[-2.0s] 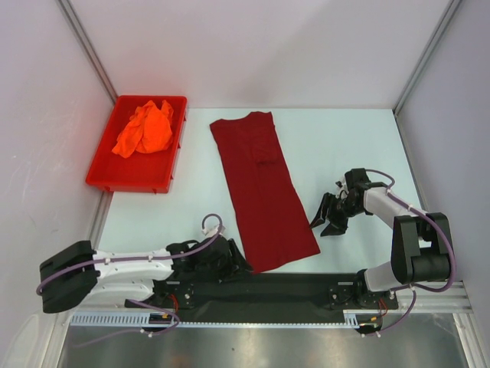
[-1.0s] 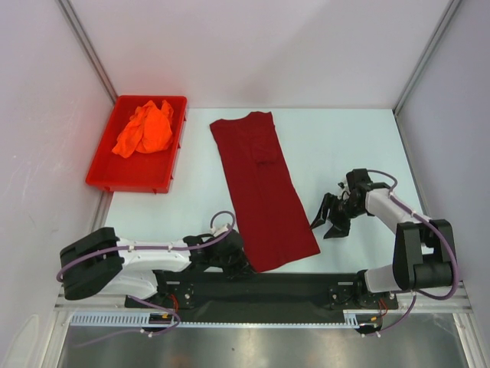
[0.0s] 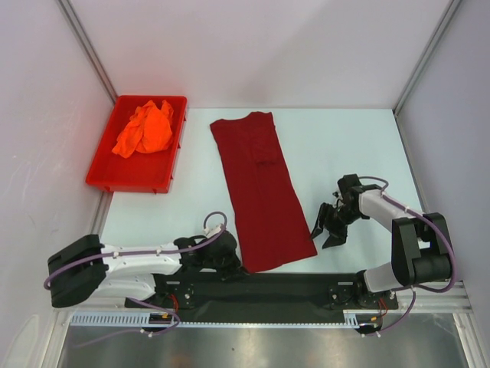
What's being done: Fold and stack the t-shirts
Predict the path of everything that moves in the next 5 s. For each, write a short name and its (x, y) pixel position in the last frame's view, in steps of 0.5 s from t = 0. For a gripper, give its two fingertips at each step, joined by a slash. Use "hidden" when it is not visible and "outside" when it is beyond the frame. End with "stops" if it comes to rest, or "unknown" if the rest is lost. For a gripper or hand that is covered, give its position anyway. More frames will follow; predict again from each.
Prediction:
dark red t-shirt: (261, 192) (258, 195) (257, 195) (257, 195) (257, 195) (257, 195) (257, 194) (254, 186) (253, 170) (253, 168) (253, 166)
robot's left gripper: (247, 273)/(247, 273) (236, 278)/(236, 278) (230, 277)/(240, 270) (234, 277)/(240, 273) (238, 272)/(238, 272) (237, 272)/(237, 272) (235, 271)/(235, 271) (237, 255)/(237, 255) (225, 199)/(225, 199) (227, 181)/(227, 181) (226, 182)/(226, 182)
robot's right gripper: (310, 239)/(322, 246) (303, 251)/(315, 257) (299, 256)/(311, 260) (299, 256)/(311, 260) (299, 256)/(310, 260) (303, 259)/(303, 259) (303, 259)/(303, 259) (296, 235)/(296, 235) (280, 185)/(280, 185) (279, 173)/(279, 173) (281, 171)/(281, 171)

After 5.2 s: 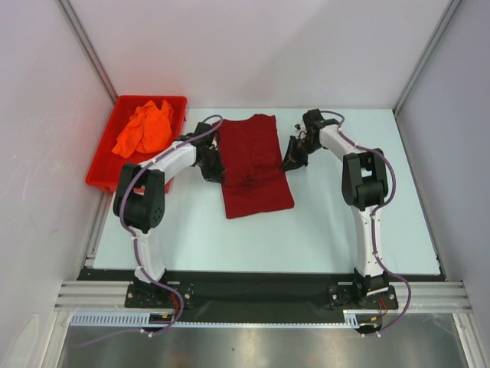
robot's left gripper: (224, 182)/(225, 182) (212, 163)/(225, 158) (211, 181)/(223, 177) (210, 179)/(222, 174) (211, 176)/(221, 172) (217, 178)/(223, 175) (222, 175)/(222, 175) (223, 171)/(223, 171) (224, 165)/(224, 165) (221, 170)/(223, 169) (215, 176)/(226, 171)
robot's right gripper: (280, 171)/(281, 171) (282, 149)/(289, 153) (278, 162)/(287, 164) (276, 164)/(282, 164) (275, 165)/(278, 165) (276, 165)/(276, 165) (276, 165)/(276, 165) (281, 162)/(281, 162) (283, 157)/(283, 157) (282, 159)/(283, 159) (288, 166)/(303, 169)

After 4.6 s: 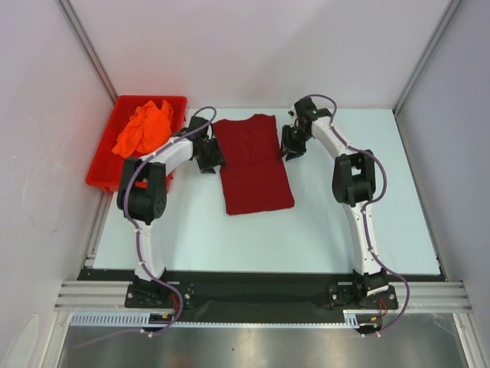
robot's left gripper: (215, 172)/(226, 167) (232, 181)/(237, 179) (240, 205)/(240, 205) (233, 214)/(233, 214) (220, 220)/(232, 214) (223, 225)/(232, 217) (226, 217)/(231, 213) stops
robot's right gripper: (280, 158)/(287, 160) (290, 169)/(304, 172) (277, 201)/(277, 201) (288, 204)/(288, 204) (294, 201)/(300, 205) (289, 206)/(297, 210) (289, 206)/(296, 210) (288, 205)/(296, 211) (286, 204)/(293, 210) (288, 203)/(294, 209) (291, 204)/(292, 205)

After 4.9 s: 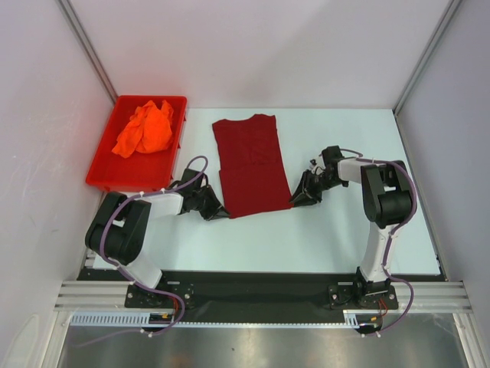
dark red t-shirt: (252, 166) (253, 176) (254, 192) (255, 197) (254, 186) (253, 180) (255, 177) (256, 175) stops
robot's left gripper: (229, 215)/(229, 215) (226, 216)/(226, 216) (218, 240)/(218, 240) (215, 242)/(215, 242) (218, 184)/(218, 184) (224, 156)/(224, 156) (225, 156)/(225, 156) (227, 151)/(227, 151) (227, 146)/(227, 146) (214, 148)/(226, 144) (231, 145)/(231, 145)
robot's right gripper: (290, 203)/(293, 206) (288, 211)/(288, 211) (296, 239)/(296, 239) (296, 238)/(296, 238) (289, 178)/(289, 178) (285, 158)/(285, 158) (285, 150)/(285, 150) (287, 148)/(287, 148) (284, 142)/(284, 142) (283, 137)/(291, 143) (281, 143)/(282, 143)

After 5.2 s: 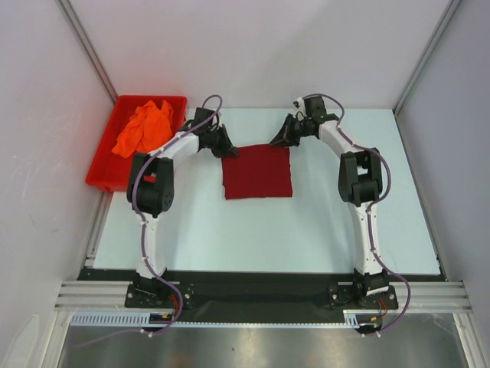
dark red t-shirt: (256, 172) (256, 170) (256, 168) (256, 168) (256, 168) (256, 168) (258, 167) (260, 165) (308, 151) (346, 141) (355, 135)
robot's left gripper: (238, 154)/(238, 154) (228, 154)/(228, 154) (222, 139)/(222, 139) (224, 143)/(224, 143) (230, 166)/(230, 166) (227, 178)/(227, 178) (228, 177)/(228, 177) (224, 170)/(224, 170) (212, 193)/(212, 193) (211, 206)/(211, 206) (211, 207)/(211, 207)
robot's right gripper: (271, 145)/(271, 145) (279, 149)/(279, 149) (290, 141)/(290, 141) (298, 144)/(311, 154) (283, 165)/(297, 173) (279, 167)/(291, 175) (273, 167)/(280, 171) (283, 166)/(283, 166) (336, 151)/(336, 151) (370, 144)/(370, 144) (381, 137)/(381, 137)

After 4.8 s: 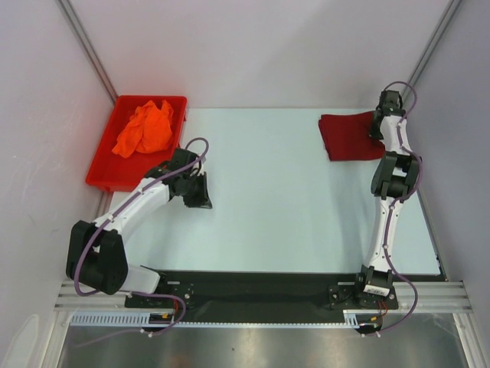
dark red t-shirt: (353, 136) (357, 134) (362, 133) stops
robot's right gripper: (378, 139)/(378, 139) (382, 136)/(382, 136) (385, 136)/(385, 136) (381, 133)/(396, 135) (383, 121)/(406, 127) (401, 132)/(401, 132) (391, 145)/(391, 145) (395, 146)/(395, 146) (378, 132)/(378, 132) (342, 149)/(342, 149) (341, 145)/(341, 145)

